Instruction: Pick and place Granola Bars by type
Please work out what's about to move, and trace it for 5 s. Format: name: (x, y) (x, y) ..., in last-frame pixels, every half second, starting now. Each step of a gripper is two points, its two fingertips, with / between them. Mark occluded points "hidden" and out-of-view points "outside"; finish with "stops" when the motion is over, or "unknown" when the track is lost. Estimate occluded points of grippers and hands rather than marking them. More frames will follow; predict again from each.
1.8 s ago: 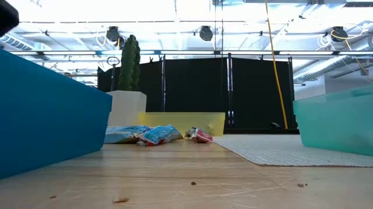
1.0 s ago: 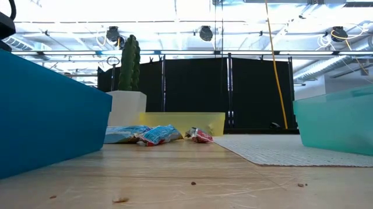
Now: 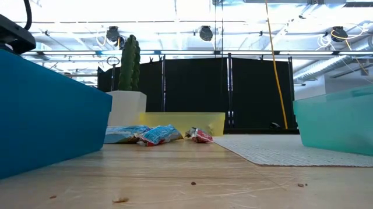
left gripper: outside outside outside outside outside outside outside outside (153, 37)/(151, 34) (147, 56)/(154, 58) (139, 82)/(150, 85)

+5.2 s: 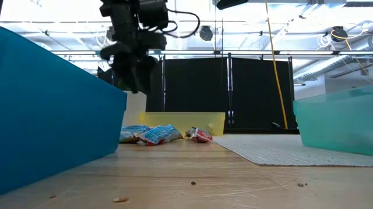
granola bar in dark blue and clear wrapper: hidden hidden hidden hidden hidden hidden hidden (150, 121) (157, 89) (158, 25) (140, 3)
left gripper: (135, 93)/(148, 95) (134, 111)/(146, 108) (132, 126)/(145, 122) (130, 134)/(144, 130) (132, 136)/(144, 133) (134, 136)/(142, 134) (136, 133)/(143, 131) (141, 125)/(146, 123) (152, 95)/(155, 91) (155, 31)/(159, 26) (133, 11)/(142, 3)
right gripper: (218, 8)/(214, 0) (218, 6)/(214, 0) (217, 6)/(214, 0) (217, 6)/(214, 0) (217, 5)/(214, 0) (216, 4)/(213, 0) (216, 4)/(213, 0) (216, 4)/(213, 0) (214, 2)/(213, 0) outside (259, 2)/(259, 0)

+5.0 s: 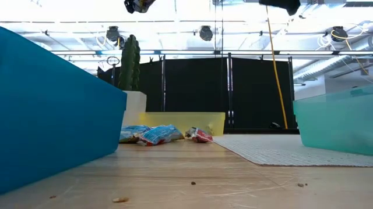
granola bar in dark blue and clear wrapper: (140, 3) (133, 1) (136, 3) (146, 7) (156, 15) (163, 40) (167, 54) (172, 57) (183, 73) (189, 92) (192, 101)
left gripper: (133, 11)/(142, 3) outside outside outside (158, 18)/(155, 14) (163, 42)/(166, 40) (165, 56)/(172, 55) (168, 58)/(175, 57) (179, 73)/(186, 71) (186, 91)/(192, 89) (188, 100)/(194, 99)
right gripper: (259, 2)/(259, 0) (267, 26)/(268, 15) (273, 42)/(273, 26) (279, 51)/(276, 36) (283, 59)/(279, 44) stops

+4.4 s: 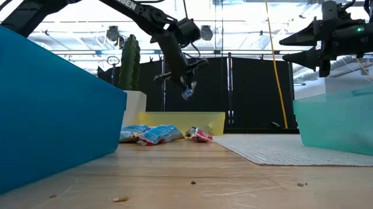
granola bar in dark blue and clear wrapper: (189, 91) (191, 100) (193, 109) (196, 118) (196, 121) (197, 125) stops
left gripper: (185, 89)/(192, 88) (188, 99)/(194, 97) (190, 108)/(196, 106) (193, 117)/(198, 115) (195, 116)/(205, 113) (197, 115)/(212, 110) (199, 112)/(218, 105) (201, 92)/(219, 80) (195, 54)/(208, 40) (155, 42)/(162, 33) (115, 30)/(117, 27)

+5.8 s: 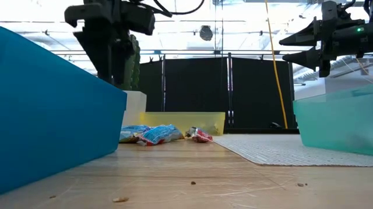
granola bar in light blue wrapper: (125, 135) (125, 135) (125, 135) (125, 135) (125, 135) (124, 134) (133, 87) (143, 39) (159, 44) (175, 49) (191, 53)
left gripper: (107, 89)/(121, 85) (108, 107)/(122, 102) (108, 125)/(123, 120) (109, 140)/(124, 135) (109, 140)/(124, 136) (117, 139)/(122, 136) (136, 89)/(136, 86) (154, 39)/(150, 35) (166, 43)/(164, 40) (177, 47)/(179, 45) (189, 51)/(194, 49)

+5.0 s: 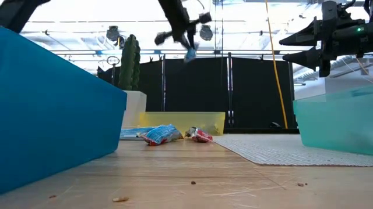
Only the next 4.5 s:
granola bar in light blue wrapper: (191, 53) (191, 85) (190, 106) (191, 116) (192, 123) stops
left gripper: (189, 51)/(194, 49) (190, 83)/(194, 82) (189, 104)/(194, 103) (189, 113)/(195, 112) (188, 116)/(202, 113) (187, 101)/(208, 96) (189, 75)/(211, 70) (183, 62)/(208, 56) (166, 69)/(193, 60) (156, 73)/(185, 63)

